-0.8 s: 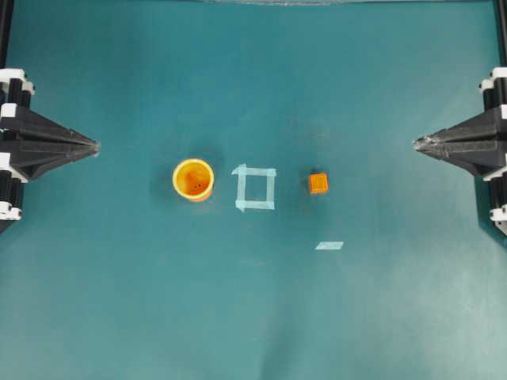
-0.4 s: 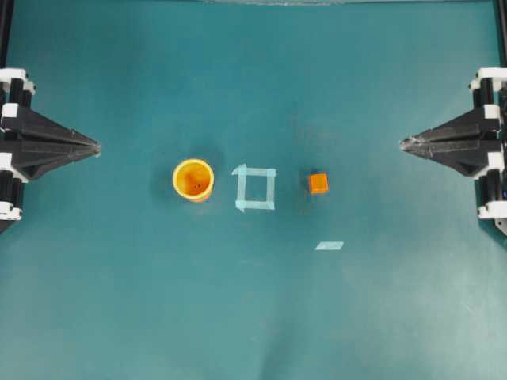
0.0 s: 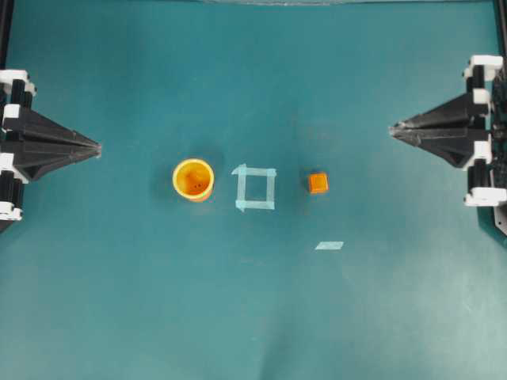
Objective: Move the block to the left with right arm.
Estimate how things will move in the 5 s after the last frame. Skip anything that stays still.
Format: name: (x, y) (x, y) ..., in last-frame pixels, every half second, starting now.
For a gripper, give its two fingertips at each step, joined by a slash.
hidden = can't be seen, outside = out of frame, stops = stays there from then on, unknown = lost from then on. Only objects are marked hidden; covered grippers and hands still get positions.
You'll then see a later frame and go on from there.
orange block: (318, 183) (318, 183) (318, 183) (318, 182) (318, 181) (318, 180) (321, 180) (325, 170) (321, 159) (285, 150) (245, 141)
right gripper: (390, 128)/(390, 134) (356, 116)/(353, 151) (311, 143)/(309, 173) (315, 152)/(313, 181) (319, 161)/(318, 189) (318, 164)/(316, 189) (322, 168)/(320, 190) (326, 158)/(324, 181) (322, 146)/(321, 170) (287, 136)/(285, 161) (246, 128)/(245, 152)

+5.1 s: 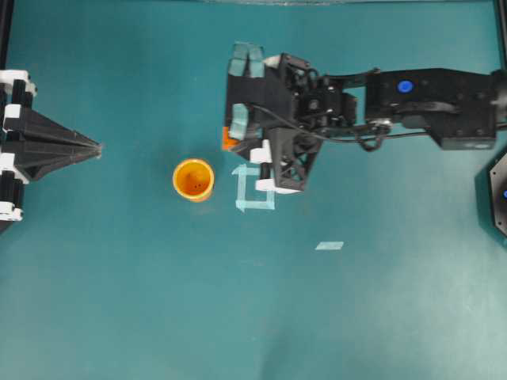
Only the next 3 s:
orange block: (234, 139) (202, 139) (171, 141) (157, 144) (155, 145) (144, 144) (131, 144)
right gripper: (234, 126)/(233, 150) (203, 126)/(202, 150) (172, 129)/(170, 152) (158, 132)/(156, 155) (156, 132)/(154, 155) (144, 132)/(143, 155) (131, 132)/(129, 155)

